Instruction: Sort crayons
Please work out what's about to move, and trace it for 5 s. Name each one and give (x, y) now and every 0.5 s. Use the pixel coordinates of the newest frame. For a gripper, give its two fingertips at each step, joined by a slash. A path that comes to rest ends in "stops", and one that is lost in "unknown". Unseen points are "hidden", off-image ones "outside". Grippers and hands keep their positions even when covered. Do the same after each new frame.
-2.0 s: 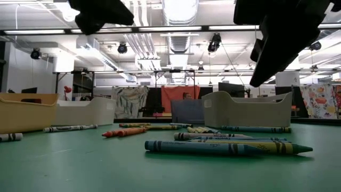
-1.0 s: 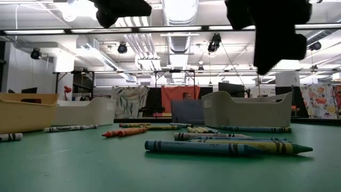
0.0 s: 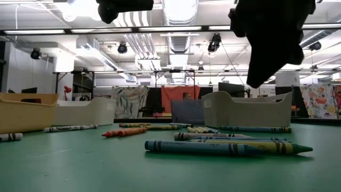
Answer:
green crayon: (252, 129) (252, 129) (252, 129) (253, 129) (254, 129) (254, 123) (245, 101) (218, 57) (185, 26) (172, 23) (159, 19)
robot's left gripper: (150, 6)/(151, 4) (150, 8)/(151, 6) (150, 10)/(150, 8) (150, 9)/(150, 8) (150, 9)/(151, 7) (150, 9)/(151, 7) (152, 3)/(152, 1) outside outside outside outside
robot's right gripper: (251, 86)/(254, 88) (256, 109)/(259, 110) (261, 125)/(264, 125) (268, 135)/(271, 134) (268, 136)/(271, 135) (269, 136)/(269, 135) (261, 104)/(261, 104) (226, 63)/(226, 64) (187, 23)/(187, 24) (176, 7)/(176, 7) (162, 20)/(162, 20)

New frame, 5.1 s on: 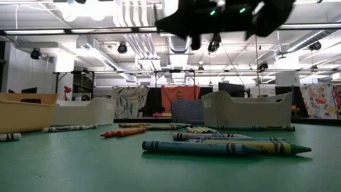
green crayon: (157, 19) (133, 41) (110, 63) hidden hidden hidden hidden hidden hidden hidden hidden
robot's left gripper: outside outside outside outside outside outside outside (104, 27)/(104, 25) (97, 46)/(97, 44) (109, 46)/(109, 44) (125, 69)/(125, 68)
robot's right gripper: (156, 26)/(157, 26) (124, 57)/(124, 57) (105, 72)/(105, 72) (102, 77)/(103, 77) (102, 77)/(103, 78) (102, 73)/(106, 75) (146, 52)/(147, 54) (188, 66)/(189, 67) (238, 35)/(238, 39) (309, 57)/(305, 60) (246, 72)/(245, 73)

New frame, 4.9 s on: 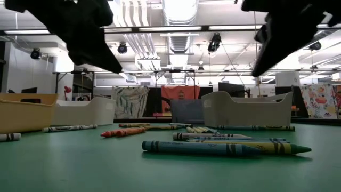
robot's left gripper: (120, 70)/(120, 69) (121, 69)/(121, 68) (130, 70)/(131, 70) (148, 70)/(149, 70) (146, 96)/(147, 96) (139, 103)/(140, 103) (139, 104)/(140, 104) (137, 109)/(139, 110) (136, 116)/(139, 117) (137, 123)/(140, 125) (139, 125)/(140, 125)
robot's right gripper: (257, 76)/(255, 77) (246, 34)/(245, 38) (237, 26)/(236, 29) (208, 49)/(209, 50) (210, 67)/(211, 68) (212, 70)/(212, 71) (208, 67)/(208, 68) (206, 68)/(207, 68) stops

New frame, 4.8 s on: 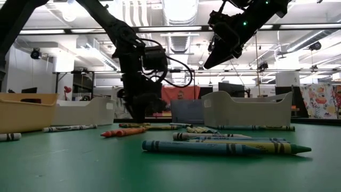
red crayon: (133, 125) (145, 113) (103, 95) (61, 76) (19, 58) hidden hidden hidden hidden hidden hidden
robot's left gripper: (138, 125)/(140, 126) (149, 109)/(149, 109) (154, 51)/(154, 51) (93, 33)/(93, 33) (21, 59)/(21, 59) (17, 92)/(17, 92) (20, 111)/(20, 111) (26, 109)/(23, 111) (43, 90)/(40, 92) (112, 44)/(112, 44) (132, 56)/(132, 56)
robot's right gripper: (205, 67)/(206, 68) (205, 67)/(206, 67) (200, 62)/(201, 63) (200, 60)/(201, 61) (200, 61)/(201, 62) (200, 60)/(200, 62) (199, 60)/(201, 62) (199, 59)/(200, 60) (197, 55)/(198, 57) (210, 54)/(211, 56) (195, 42)/(196, 42)

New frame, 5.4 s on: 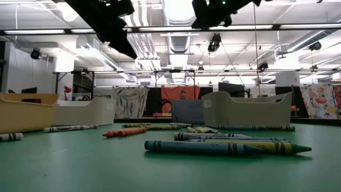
crayon with yellow-green wrapper: (273, 128) (273, 128) (273, 128) (273, 128) (273, 128) (273, 128) (273, 128) (273, 128) (273, 128) (273, 128) (277, 116)
robot's left gripper: (134, 57)/(135, 57) (137, 55)/(137, 55) (138, 53)/(139, 53) (139, 52)/(139, 53) (140, 51)/(141, 51) (141, 50)/(141, 50) stops
robot's right gripper: (192, 26)/(193, 27) (225, 43)/(227, 46) (307, 59)/(309, 62) (297, 95)/(296, 96) (275, 96)/(275, 97) (274, 104)/(273, 105) (294, 125)/(292, 124) (282, 126)/(282, 125) (285, 128)/(285, 128) (290, 132)/(289, 131) (299, 121)/(299, 121)

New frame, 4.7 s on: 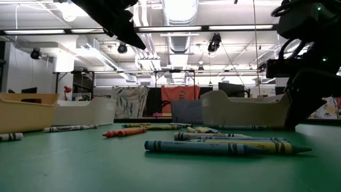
crayon with yellow-green wrapper: (273, 128) (280, 109) (258, 80) hidden hidden hidden hidden hidden hidden hidden hidden
robot's left gripper: (143, 48)/(143, 48) (142, 48)/(143, 49) (142, 48)/(143, 48) (140, 51)/(141, 51) (139, 52)/(139, 53) (134, 58)/(135, 58) (124, 67)/(125, 67) (102, 103)/(103, 103) (97, 112)/(98, 113) (93, 114)/(96, 117) (92, 121)/(96, 125)
robot's right gripper: (291, 131)/(291, 131) (304, 109)/(304, 109) (276, 69)/(276, 69) (258, 94)/(258, 94) (252, 104)/(251, 104) (248, 100)/(247, 100) (244, 76)/(244, 77) (213, 47)/(213, 48) (209, 45)/(209, 47) stops

